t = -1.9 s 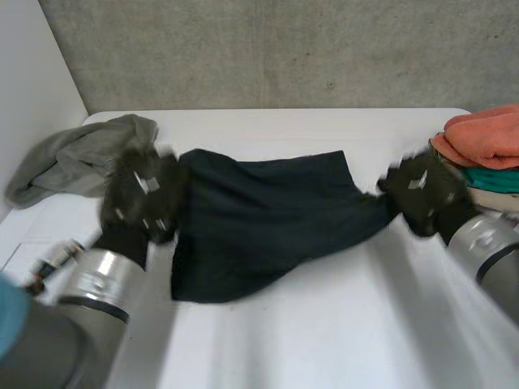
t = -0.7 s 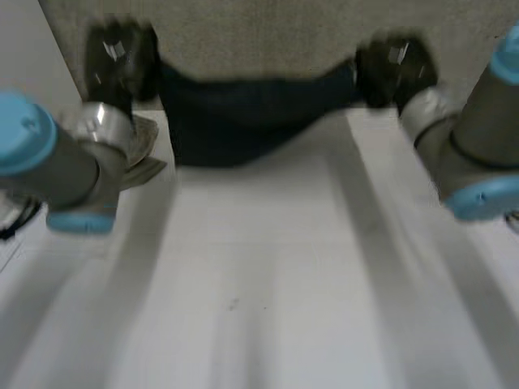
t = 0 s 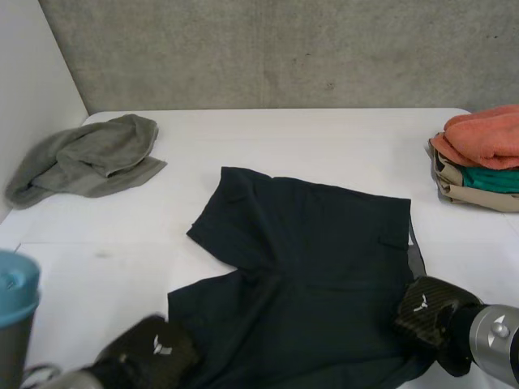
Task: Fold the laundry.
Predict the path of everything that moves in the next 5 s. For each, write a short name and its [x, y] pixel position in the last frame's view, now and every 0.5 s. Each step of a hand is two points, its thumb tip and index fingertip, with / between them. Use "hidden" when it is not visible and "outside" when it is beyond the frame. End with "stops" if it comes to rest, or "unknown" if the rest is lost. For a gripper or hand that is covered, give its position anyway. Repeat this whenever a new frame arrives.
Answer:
dark navy shorts: [302, 284] [307, 203] [312, 208] [323, 220] [329, 230] [320, 233] [312, 235] [310, 235] [310, 229] [364, 124] [464, 135]
left robot hand: [188, 377]/[199, 355] [216, 120]/[221, 101] [230, 154]/[242, 79] [226, 180]/[241, 101] [228, 206]/[245, 128] [257, 234]/[273, 172] [283, 253]/[303, 198] [299, 236]/[344, 153] [308, 232]/[369, 132] [315, 193]/[362, 75] [319, 204]/[372, 99]
right robot hand: [418, 348]/[399, 328] [391, 177]/[381, 160] [386, 170]/[371, 106] [373, 181]/[357, 141] [362, 196]/[345, 171] [358, 224]/[345, 183] [352, 251]/[342, 196] [342, 276]/[328, 211] [335, 256]/[320, 209] [383, 114]/[370, 81] outside

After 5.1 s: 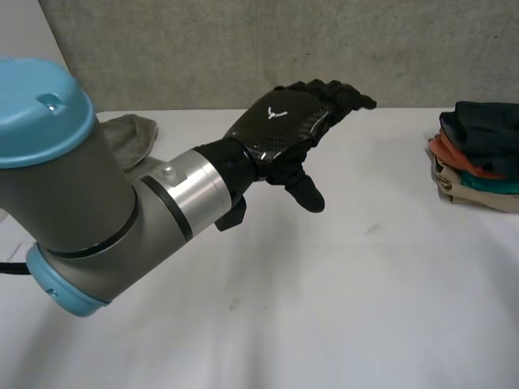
grey towel: [88, 160] [88, 160] [88, 160] [90, 158] [103, 147] [194, 186] [242, 223] [252, 225] [269, 229] [281, 230] [284, 229]
left robot hand: [319, 207]/[375, 105] [337, 217]/[400, 107] [204, 132]/[211, 48] [106, 113]/[84, 66] [115, 143]/[111, 116] [232, 194]/[247, 140] [203, 216]/[224, 144] [165, 212]/[185, 144] [206, 255]/[229, 187] [219, 289]/[243, 229] [191, 308]/[211, 270]
right robot hand: outside outside [446, 69]/[426, 4] [417, 144]/[390, 85] [379, 243]/[344, 192] [400, 232]/[369, 178] [386, 261]/[355, 203] [370, 256]/[341, 196] [376, 206]/[351, 149] [383, 212]/[356, 153] [393, 301]/[355, 233]

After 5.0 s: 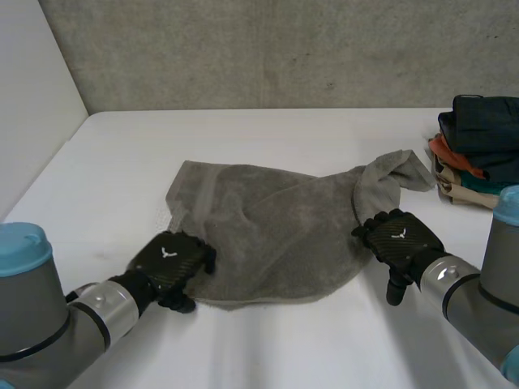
grey towel: [284, 229] [285, 219] [287, 209] [288, 199] [299, 223] [304, 227] [302, 187] [293, 146] [280, 227] [245, 205] [211, 183]
left robot hand: [191, 308]/[211, 270] [192, 277]/[207, 246] [192, 246]/[203, 222] [193, 215]/[200, 199] [203, 254]/[214, 221] [214, 259]/[222, 224] [200, 176]/[200, 155] [179, 124]/[179, 102] [206, 199]/[213, 177] [158, 153]/[163, 131] [110, 107]/[112, 86]
right robot hand: [393, 301]/[355, 233] [389, 256]/[359, 204] [384, 211]/[363, 175] [379, 166]/[367, 146] [365, 217]/[347, 195] [359, 226]/[342, 203] [357, 147]/[344, 126] [357, 104]/[342, 78] [349, 186]/[326, 135] [414, 144]/[397, 100] [479, 102]/[469, 66]

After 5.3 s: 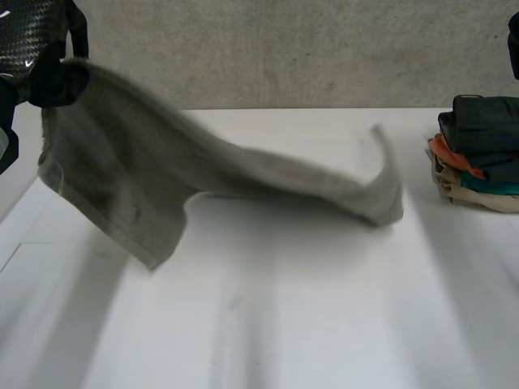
grey towel: [191, 170] [211, 200] [231, 231] [237, 233] [240, 233] [245, 221] [259, 218] [271, 151] [265, 90] [268, 199] [268, 226]
left robot hand: [81, 79]/[82, 58] [104, 129]/[107, 109] [127, 178]/[133, 160] [130, 202]/[135, 185] [133, 218]/[139, 201] [127, 211]/[134, 192] [127, 206]/[132, 187] [144, 217]/[148, 199] outside [139, 238]/[144, 220] [120, 291]/[131, 270]
right robot hand: [517, 77]/[512, 45] [423, 167]/[409, 140] [327, 256]/[307, 235] [375, 239]/[351, 217] [403, 226]/[371, 192] [379, 191]/[352, 160] [394, 169]/[379, 153] [420, 207]/[403, 194] outside [392, 244]/[379, 228] [411, 272]/[396, 254]

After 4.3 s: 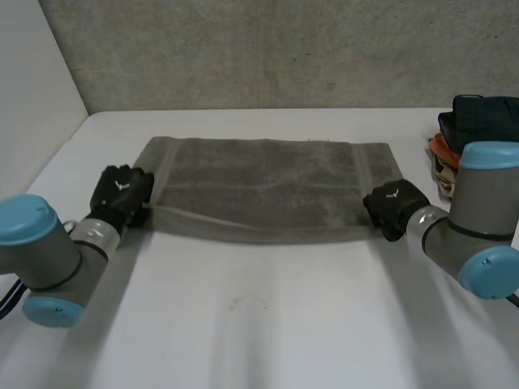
grey towel: [268, 188] [268, 215] [277, 237] [296, 245] [302, 241] [299, 233] [294, 215] [315, 219] [336, 224] [350, 225] [350, 225]
left robot hand: [147, 217]/[149, 200] [128, 270]/[136, 250] [132, 266]/[143, 245] [165, 211]/[176, 190] [174, 210]/[186, 190] [170, 207]/[184, 175] [178, 188]/[196, 127] [171, 199]/[190, 132] [164, 210]/[183, 136] [171, 216]/[191, 137] [187, 227]/[208, 148]
right robot hand: [384, 233]/[372, 217] [404, 260]/[389, 244] [425, 257]/[408, 236] [441, 229]/[421, 194] [435, 245]/[416, 207] [422, 243]/[407, 211] [414, 190]/[400, 136] [387, 188]/[369, 141] [361, 186]/[338, 146] [334, 215]/[312, 173] [463, 228]/[445, 172]

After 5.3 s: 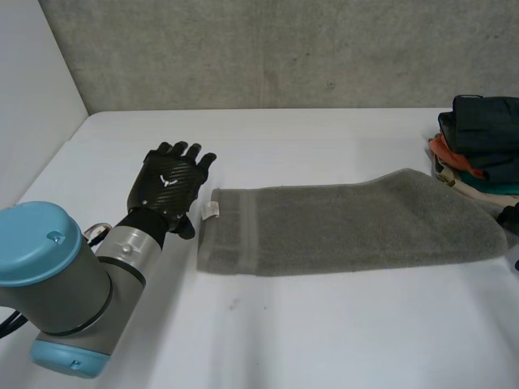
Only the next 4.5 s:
grey towel: [350, 225] [345, 224] [307, 225] [280, 233] [277, 234] [281, 238] [298, 243] [304, 243] [280, 253] [280, 253]
left robot hand: [191, 235]/[213, 156] [183, 227]/[204, 145] [180, 208]/[200, 121] [214, 214]/[233, 132] [217, 235]/[231, 169] [178, 232]/[190, 163] [191, 243]/[208, 160] [199, 249]/[217, 165] [178, 217]/[187, 127] [274, 259]/[285, 178]
right robot hand: [517, 266]/[500, 219] outside [299, 207]/[264, 168] [316, 253]/[278, 195] [362, 272]/[338, 228] [388, 271]/[364, 232] [404, 265]/[383, 226] [401, 256]/[386, 231] [264, 312]/[214, 227] [316, 252]/[291, 183]

